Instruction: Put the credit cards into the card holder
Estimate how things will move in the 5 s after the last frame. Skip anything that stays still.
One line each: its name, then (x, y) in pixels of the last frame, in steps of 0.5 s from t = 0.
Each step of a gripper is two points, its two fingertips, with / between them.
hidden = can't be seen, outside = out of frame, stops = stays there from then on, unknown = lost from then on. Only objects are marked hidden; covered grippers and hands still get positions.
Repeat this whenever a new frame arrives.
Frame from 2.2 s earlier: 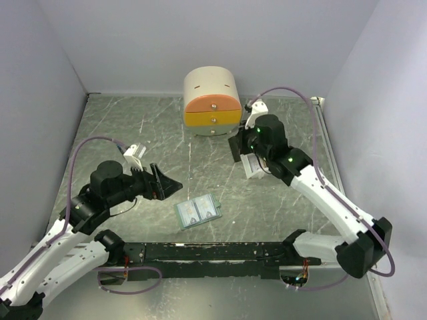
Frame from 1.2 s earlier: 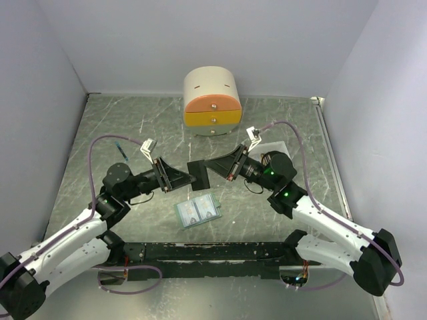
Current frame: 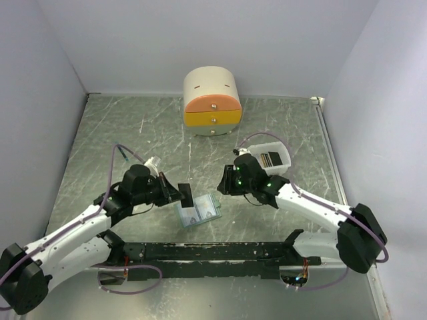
black credit card: (185, 195) (184, 199) (182, 201) (180, 201) (189, 200) (191, 201) (191, 203) (191, 204) (186, 208) (185, 215) (186, 218)
robot's left gripper: (184, 196)/(184, 196) (184, 201)/(184, 201) (181, 201)/(181, 201) (179, 202)/(179, 202) (188, 199)/(188, 199) (193, 202)/(193, 202) (192, 206)/(193, 205) (189, 204)/(189, 204) (186, 212)/(186, 212) (183, 216)/(183, 216) (184, 220)/(184, 220)
robot's right gripper: (218, 188)/(225, 188) (222, 201)/(228, 201) (216, 205)/(221, 204) (211, 209)/(216, 208) (198, 194)/(207, 191) (195, 197)/(199, 197) (195, 198)/(196, 198) (198, 197)/(205, 198) (208, 202)/(217, 201) (211, 206)/(216, 205) (213, 205)/(218, 205)

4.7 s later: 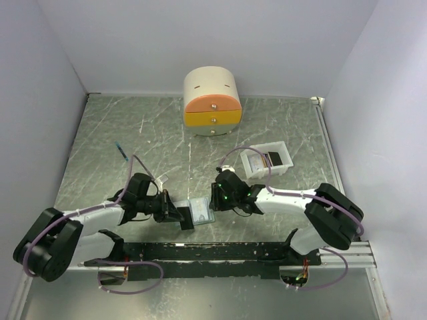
black credit card: (185, 218) (186, 218) (187, 217) (188, 217) (189, 216) (190, 214) (191, 214) (192, 214) (193, 213) (194, 211) (194, 209)
robot's left gripper: (184, 219)/(184, 219) (185, 218)/(185, 218) (185, 218)/(185, 218) (187, 219)/(187, 219) (187, 216)/(187, 216) (189, 214)/(189, 214) (189, 215)/(189, 215) (190, 215)/(190, 215) (191, 212)/(191, 212) stops

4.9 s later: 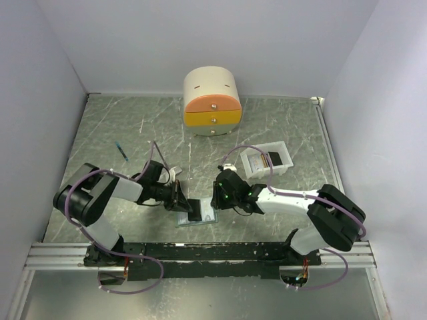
robot's left gripper: (192, 211)/(192, 211) (192, 208)/(192, 208) (192, 207)/(192, 207) (192, 208)/(192, 208) (193, 211)/(193, 211) (195, 212)/(195, 212) (193, 213)/(193, 213) (196, 214)/(198, 213) (188, 203)/(197, 201) (189, 209)/(198, 206) (193, 210)/(202, 207)

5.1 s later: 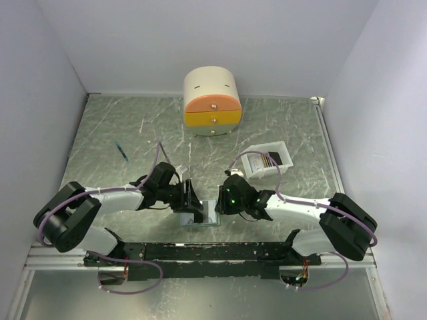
green card holder: (199, 213) (199, 213) (199, 213) (198, 213) (198, 213) (198, 213) (195, 214) (194, 214) (194, 214) (192, 213) (189, 212)
robot's left gripper: (194, 211)/(203, 208) (199, 213)/(207, 210) (194, 208)/(204, 205) (193, 210)/(203, 207) (198, 212)/(207, 208) (201, 211)/(209, 208) (187, 198)/(196, 194) (169, 203)/(181, 197) (170, 211)/(180, 203) (170, 210)/(180, 203) (165, 206)/(176, 198)
robot's right gripper: (215, 209)/(220, 209) (214, 209)/(219, 209) (215, 209)/(220, 208) (215, 209)/(220, 209) (215, 210)/(220, 210) (214, 210)/(219, 210) (212, 207)/(217, 206) (209, 201)/(213, 195) (218, 215)/(219, 207) (212, 219)/(212, 211) (207, 208)/(207, 207)

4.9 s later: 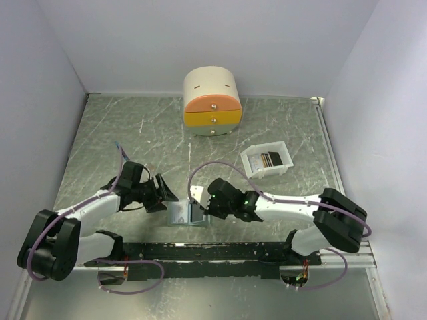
black credit card: (199, 211) (194, 210) (191, 209) (190, 208) (193, 209) hidden hidden hidden hidden hidden hidden
green card holder: (189, 212) (185, 210) (184, 209) (188, 207) (192, 207) (193, 208) (194, 209) (194, 209) (196, 210) (198, 211) (199, 210)
robot's left gripper: (166, 207)/(177, 199) (162, 205)/(173, 196) (168, 208)/(177, 198) (177, 199)/(181, 192) (185, 207)/(188, 203) (188, 205)/(190, 204) (189, 205)/(191, 204) (180, 204)/(189, 201) (180, 214)/(188, 211) (186, 214)/(191, 213) (188, 214)/(192, 212)
robot's right gripper: (209, 210)/(209, 209) (206, 208)/(206, 207) (205, 208)/(205, 207) (200, 208)/(201, 207) (201, 208)/(201, 208) (201, 210)/(201, 209) (199, 212)/(202, 205) (201, 202)/(208, 199) (205, 210)/(211, 210) (205, 211)/(210, 211) (207, 208)/(214, 208)

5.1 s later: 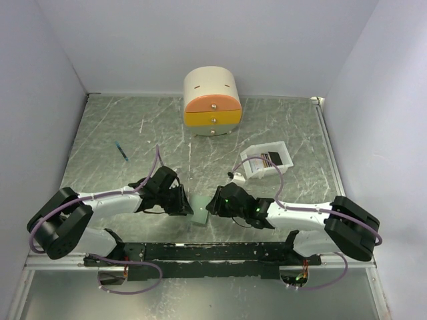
robot's left gripper: (188, 214)/(192, 212) (188, 214)/(193, 212) (188, 214)/(193, 212) (189, 213)/(194, 212) (189, 213)/(194, 212) (189, 213)/(194, 212) (189, 213)/(194, 212) (189, 213)/(194, 212) (189, 213)/(194, 212) (182, 207)/(190, 205) (172, 167)/(191, 167)
robot's right gripper: (207, 207)/(213, 207) (201, 206)/(206, 207) (199, 207)/(204, 207) (199, 203)/(204, 202) (205, 201)/(209, 200) (203, 206)/(207, 205) (201, 206)/(204, 206) (202, 207)/(203, 206) (202, 207)/(202, 206) (204, 205)/(208, 204) (199, 180)/(223, 175)

